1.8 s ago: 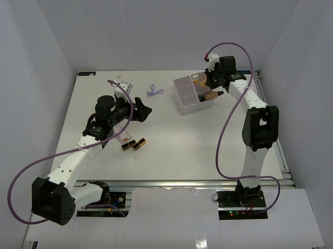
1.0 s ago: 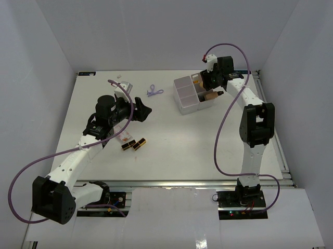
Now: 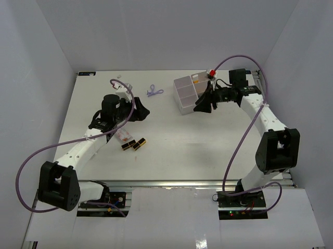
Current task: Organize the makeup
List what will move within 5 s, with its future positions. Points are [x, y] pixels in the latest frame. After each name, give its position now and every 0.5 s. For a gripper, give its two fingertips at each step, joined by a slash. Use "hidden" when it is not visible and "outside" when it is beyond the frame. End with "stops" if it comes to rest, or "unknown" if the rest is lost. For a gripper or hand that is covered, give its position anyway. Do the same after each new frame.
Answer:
peach makeup sponge: hidden hidden [101, 131] [101, 130] [103, 123] hidden hidden hidden hidden hidden hidden
robot's left gripper: [138, 111]/[149, 111] [109, 127]/[118, 117] [100, 136]/[105, 124] [98, 131]/[99, 129] [110, 116]/[111, 115] [184, 94]/[185, 95] [207, 90]/[208, 91] [202, 85]/[203, 86] [200, 84]/[201, 86] [198, 85]/[203, 91] [196, 83]/[204, 91]
robot's right gripper: [193, 109]/[196, 103] [195, 119]/[196, 113] [196, 119]/[198, 113] [198, 119]/[200, 113] [199, 118]/[201, 113] [225, 107]/[230, 102] [227, 108]/[231, 104] [227, 109]/[231, 104] [227, 109]/[231, 104] [227, 109]/[231, 104] [226, 112]/[230, 106]

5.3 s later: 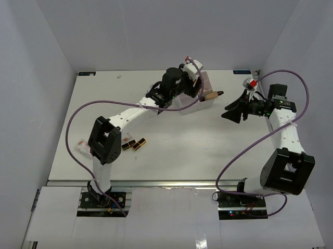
black and gold lipstick: [139, 144] [139, 144] [139, 144] [139, 144] [139, 145] [145, 148] [176, 107] hidden hidden hidden hidden
robot's left gripper: [190, 77]/[201, 85] [140, 102]/[155, 106] [110, 106]/[129, 107] [100, 107]/[119, 106] [100, 107]/[119, 107] [101, 107]/[119, 107] [115, 109]/[131, 112] [123, 112]/[138, 117] [124, 114]/[140, 118] stops
robot's right gripper: [221, 115]/[224, 108] [193, 147]/[186, 130] [164, 151]/[153, 137] [148, 143]/[140, 132] [145, 146]/[140, 138] [146, 147]/[144, 144] [180, 111]/[180, 107] [188, 85]/[189, 81] [190, 83]/[190, 79] [190, 87]/[190, 83] [190, 91]/[190, 87]

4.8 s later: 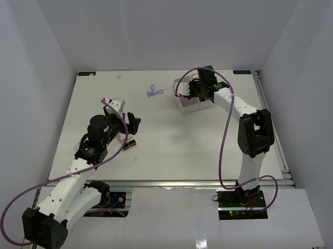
robot's left gripper: [125, 114]/[140, 119] [125, 114]/[140, 119] [126, 114]/[141, 119] [127, 115]/[142, 120] [134, 120]/[147, 124] [130, 133]/[144, 135] [129, 141]/[143, 145] [128, 138]/[142, 143] [125, 138]/[138, 142] [128, 139]/[136, 141] [131, 141]/[139, 143]
robot's right gripper: [190, 91]/[190, 87] [191, 92]/[190, 87] [191, 93]/[191, 89] [191, 97]/[191, 88] [188, 120]/[188, 107] [194, 143]/[193, 130] stops

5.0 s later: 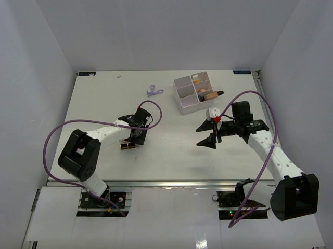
black and gold lipstick: [128, 146] [128, 146] [128, 146] [128, 146] [128, 146] [134, 138] [144, 124] [182, 87] hidden hidden hidden
robot's left gripper: [131, 141]/[139, 143] [128, 139]/[141, 135] [126, 154]/[133, 139] [124, 154]/[127, 142] [127, 149]/[129, 141] [128, 149]/[130, 144] [141, 127]/[144, 124] [181, 86]/[185, 88] [187, 89]/[190, 92] [184, 88]/[186, 92] [183, 86]/[192, 95]
robot's right gripper: [196, 144]/[196, 131] [196, 144]/[196, 131] [196, 144]/[196, 131] [197, 143]/[196, 130] [197, 143]/[196, 130] [197, 143]/[196, 130] [197, 142]/[197, 130] [200, 140]/[201, 127] stops

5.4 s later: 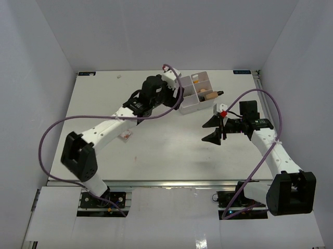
purple eyelash curler: hidden [154, 91] [154, 91] [154, 91] hidden hidden [154, 94] [166, 111] [176, 127] [180, 129] [184, 131]
robot's left gripper: [169, 90]/[182, 98] [136, 124]/[151, 127] [130, 130]/[145, 132] [126, 129]/[142, 131] [123, 128]/[139, 129] [123, 128]/[139, 128] [124, 129]/[140, 129] [134, 127]/[148, 125] [161, 131]/[169, 127] [172, 128]/[177, 124] [176, 126]/[181, 121]
robot's right gripper: [201, 139]/[202, 127] [181, 134]/[182, 124] [155, 97]/[161, 86] [150, 96]/[158, 89] [146, 94]/[152, 90] [148, 94]/[150, 92] [148, 96]/[148, 96] [157, 113]/[157, 113] [178, 132]/[178, 132] [184, 138]/[184, 137] [185, 137]/[185, 137]

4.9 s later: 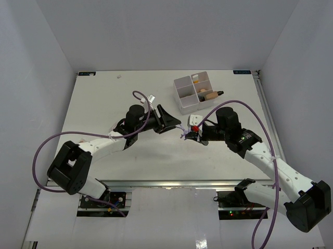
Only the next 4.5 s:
purple eyelash curler: [184, 131] [184, 131] [185, 131] [184, 124] [187, 88] [186, 79] [185, 78] [184, 82] [183, 85] [183, 85]
robot's left gripper: [176, 126]/[181, 122] [180, 125]/[182, 123] [183, 124]/[183, 124] [181, 116]/[181, 116] [185, 81]/[185, 81] [186, 74]/[186, 74] [184, 75]/[184, 75] [180, 73]/[187, 79] [175, 73]/[186, 80] [135, 103]/[150, 107]
robot's right gripper: [185, 137]/[185, 137] [185, 137]/[185, 137] [185, 138]/[185, 135] [185, 141]/[189, 124] [200, 131]/[207, 115] [200, 132]/[207, 116] [200, 133]/[207, 117] [200, 133]/[207, 117] [199, 134]/[205, 119] [175, 135]/[178, 123]

